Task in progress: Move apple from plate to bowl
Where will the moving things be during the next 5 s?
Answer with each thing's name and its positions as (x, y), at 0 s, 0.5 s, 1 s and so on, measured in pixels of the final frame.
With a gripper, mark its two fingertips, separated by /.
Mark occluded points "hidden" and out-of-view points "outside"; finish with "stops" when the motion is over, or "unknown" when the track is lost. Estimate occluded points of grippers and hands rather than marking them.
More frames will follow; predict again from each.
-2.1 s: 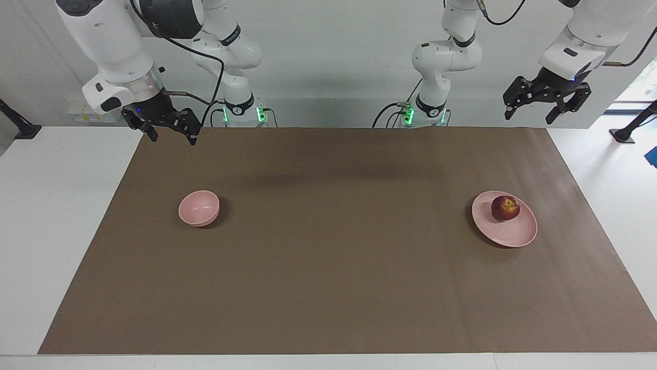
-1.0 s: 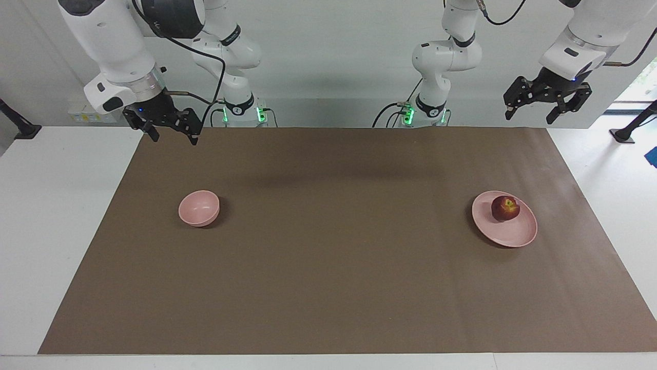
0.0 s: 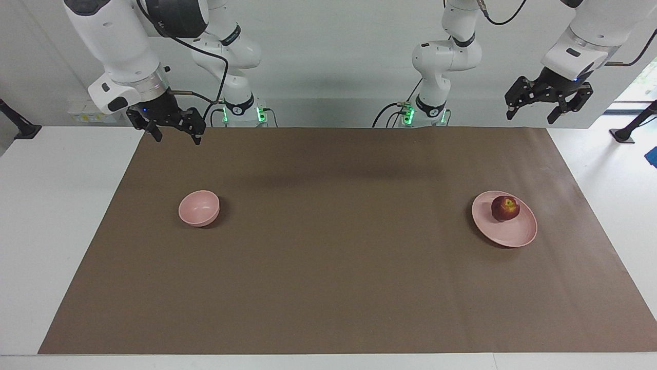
red apple: (505, 209) (505, 209) (505, 209) (505, 209) (505, 209) (505, 209) (505, 209) (508, 210) (513, 211) (478, 199) (435, 188)
robot's left gripper: (511, 117)/(549, 120) (511, 117)/(548, 120) (509, 117)/(547, 120) (502, 133)/(538, 137) (500, 164)/(533, 167) (507, 185)/(538, 190) (500, 203)/(531, 207) (492, 206)/(521, 211) (501, 211)/(524, 214) (470, 194)/(490, 199) (426, 187)/(441, 194)
robot's right gripper: (161, 139)/(197, 142) (163, 139)/(199, 142) (165, 139)/(201, 141) (178, 144)/(214, 144) (217, 151)/(248, 151) (261, 157)/(289, 159) (306, 163)/(328, 171) (330, 157)/(350, 169) (353, 163)/(371, 177) (374, 166)/(389, 182) (391, 160)/(398, 181)

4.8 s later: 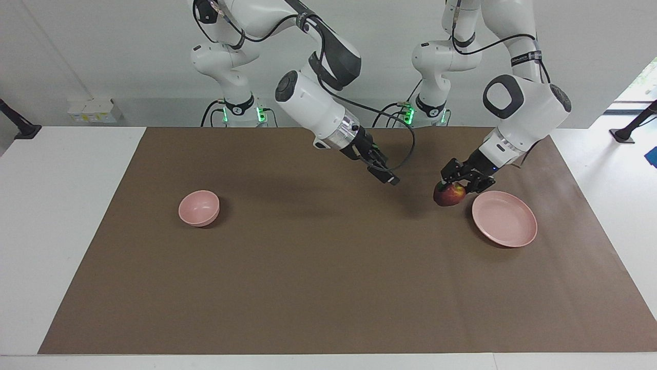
red apple: (449, 193) (421, 182) (412, 172) (404, 168) (402, 168) (401, 168) (394, 169) (369, 178) (322, 200) (269, 213) (206, 213)
robot's left gripper: (441, 190)/(459, 197) (415, 176)/(427, 185) (406, 161)/(415, 172) (396, 164)/(406, 176) (391, 163)/(403, 176) (392, 162)/(404, 175) (401, 159)/(417, 175) (430, 166)/(457, 178) (453, 168)/(485, 177) (481, 136)/(519, 145) (492, 137)/(531, 145)
robot's right gripper: (385, 162)/(395, 182) (391, 161)/(396, 184) (390, 165)/(395, 189) (395, 161)/(401, 184) (397, 164)/(402, 182) (397, 164)/(402, 182) (394, 165)/(399, 183) (366, 176)/(373, 193) (321, 197)/(334, 210) (263, 211)/(283, 220) (198, 211)/(221, 218)

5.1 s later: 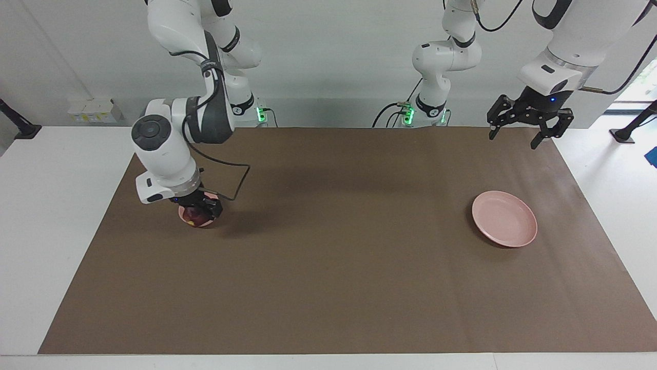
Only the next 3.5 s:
robot's left gripper: (493, 137)/(532, 146) (497, 136)/(536, 144) (508, 134)/(547, 141) stops
robot's right gripper: (191, 210)/(213, 218) (190, 204)/(209, 211) (177, 195)/(204, 205) (151, 179)/(184, 186) (152, 140)/(186, 145) (153, 128)/(188, 133) stops

